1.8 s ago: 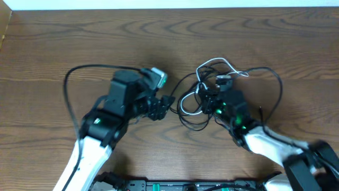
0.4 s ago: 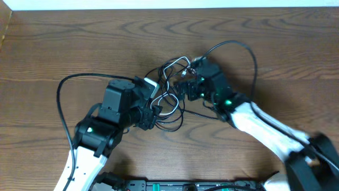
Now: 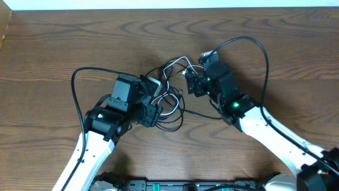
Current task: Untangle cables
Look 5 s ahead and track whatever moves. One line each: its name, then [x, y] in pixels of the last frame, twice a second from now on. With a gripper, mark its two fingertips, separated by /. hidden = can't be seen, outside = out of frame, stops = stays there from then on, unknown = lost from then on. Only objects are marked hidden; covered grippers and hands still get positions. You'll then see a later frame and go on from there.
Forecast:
white cable: [175, 82] [176, 82] [176, 82] [176, 82] [177, 79] [187, 68] [237, 70] [307, 88] [309, 80] [321, 90] [332, 100]
robot's left gripper: [146, 102]/[162, 110] [152, 109]/[167, 117] [153, 115]/[167, 123] stops
robot's right gripper: [187, 74]/[208, 69] [208, 67]/[224, 68] [190, 75]/[208, 68] [190, 77]/[204, 68] [198, 72]/[198, 72] [213, 36]/[213, 36] [292, 36]/[292, 36] outside outside outside outside

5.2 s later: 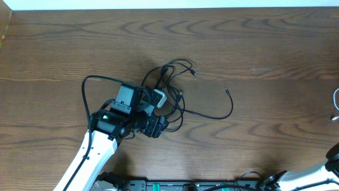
black cable: [171, 89] [171, 89] [171, 89] [171, 89] [171, 89] [171, 89] [170, 89] [170, 88] [170, 87] [180, 60] [208, 81]
black cable: [174, 105] [174, 105] [174, 105] [174, 105] [174, 105] [174, 105] [174, 105] [174, 105] [174, 104] [182, 84] [200, 110]
robot's left gripper: [154, 116]/[168, 125] [157, 116]/[171, 124] [153, 99]/[168, 106] [111, 100]/[126, 97] [105, 106]/[120, 102] [105, 106]/[120, 102] [105, 108]/[120, 103] [105, 108]/[120, 104] [105, 109]/[120, 105] [105, 110]/[122, 106] [147, 104]/[159, 111]
robot's right gripper: outside outside [254, 54]/[271, 62] [192, 73]/[213, 63] [170, 86]/[188, 73] [151, 87]/[168, 75] [155, 81]/[155, 81] [149, 80]/[159, 75] [154, 76]/[154, 76] [171, 23]/[171, 23] [194, 24]/[194, 24]

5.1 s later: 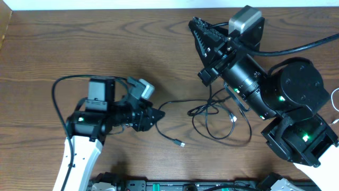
black cable: [215, 88] [218, 85] [222, 83] [224, 86] [222, 84] [228, 79] [236, 84] [236, 102] [239, 102] [234, 90] [235, 88]
black cable: [204, 118] [203, 123] [202, 126] [204, 127] [205, 129] [186, 124] [175, 122] [187, 127] [198, 127] stops
robot's left gripper: [153, 105]/[164, 115] [179, 110]/[186, 123] [193, 113]/[195, 117] [195, 104]/[204, 117] [211, 114]/[213, 117] [177, 110]/[178, 110] [167, 106]/[168, 107] [194, 119]/[194, 120] [185, 122]/[190, 133] [177, 109]/[184, 121] [179, 110]/[185, 119]
robot's right gripper: [193, 25]/[193, 25] [195, 29]/[195, 29] [212, 37]/[212, 37] [212, 38]/[212, 38] [212, 38]/[212, 38] [287, 25]/[287, 25] [325, 33]/[325, 33] [292, 28]/[292, 28] [285, 26]/[287, 26] [256, 17]/[256, 17] [266, 17]/[266, 17]

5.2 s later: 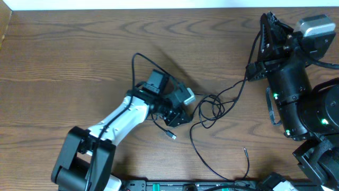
black cable: [236, 88] [237, 88] [237, 88] [237, 89] [249, 82] [245, 90] [239, 91] [256, 102] [270, 108] [271, 109] [266, 104]
black cable: [199, 125] [201, 126] [201, 126] [201, 126] [194, 122] [172, 109] [149, 98] [151, 94] [156, 92] [155, 94] [153, 97]
robot's left gripper: [186, 113]/[191, 122] [205, 125]/[209, 139] [208, 127]/[211, 139] [209, 134]/[209, 135] [193, 129]/[193, 129] [164, 97]/[165, 98] [127, 84]/[128, 84] [92, 84]/[93, 84] [90, 84]/[91, 84] [82, 86]/[83, 86] [78, 90]/[79, 89]
robot's right gripper: [265, 18]/[265, 18] [263, 20]/[263, 20] [263, 21]/[263, 21] [264, 23]/[264, 23] [317, 23]/[317, 23] [338, 30]/[338, 30] outside outside outside outside outside

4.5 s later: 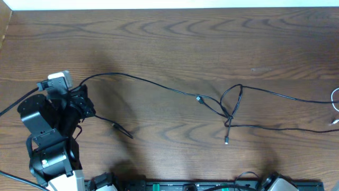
black cable: [271, 109] [266, 104] [251, 101] [237, 97] [223, 94] [223, 94] [223, 94] [223, 94] [223, 95] [223, 95] [218, 88]
black cable: [155, 94] [153, 97] [157, 101] [161, 105] [165, 109] [165, 109] [165, 109] [165, 109] [165, 109] [165, 109] [164, 106]
robot's left gripper: [82, 86]/[83, 86] [78, 90]/[79, 89] [83, 83]/[84, 82] [125, 81]/[125, 81] stops
robot's right gripper: outside outside outside [267, 51]/[267, 51] [229, 68]/[247, 65] [208, 95]/[219, 86] [200, 120]/[206, 114] [203, 126]/[209, 121] [203, 125]/[208, 121] [204, 129]/[210, 125] [206, 126]/[206, 126]

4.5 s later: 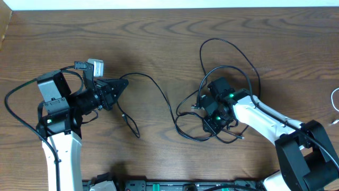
black cable: [223, 95] [218, 88] [213, 82] [209, 75] stops
black cable: [165, 109] [164, 106] [162, 102] [160, 99] [160, 100] [160, 101] [160, 103] [159, 105] [159, 105] [159, 103] [159, 101]
robot's left gripper: [125, 81]/[126, 81] [125, 81]/[126, 81] [125, 81]/[126, 82] [125, 82]/[126, 82] [124, 82]/[125, 82] [124, 81]/[125, 81] [124, 86]/[125, 86] [124, 86]/[125, 87] [124, 86]/[124, 87] [118, 82]/[119, 82] [118, 82]/[119, 83]
robot's right gripper: [204, 129]/[210, 125] [206, 126]/[206, 126] [198, 97]/[198, 97] [221, 23]/[221, 23] [239, 41]/[245, 39] [198, 82]/[204, 78] [167, 93]/[173, 83] [142, 86]/[150, 68] [150, 86]/[159, 68] [146, 96]/[154, 78] [133, 92]/[140, 73]

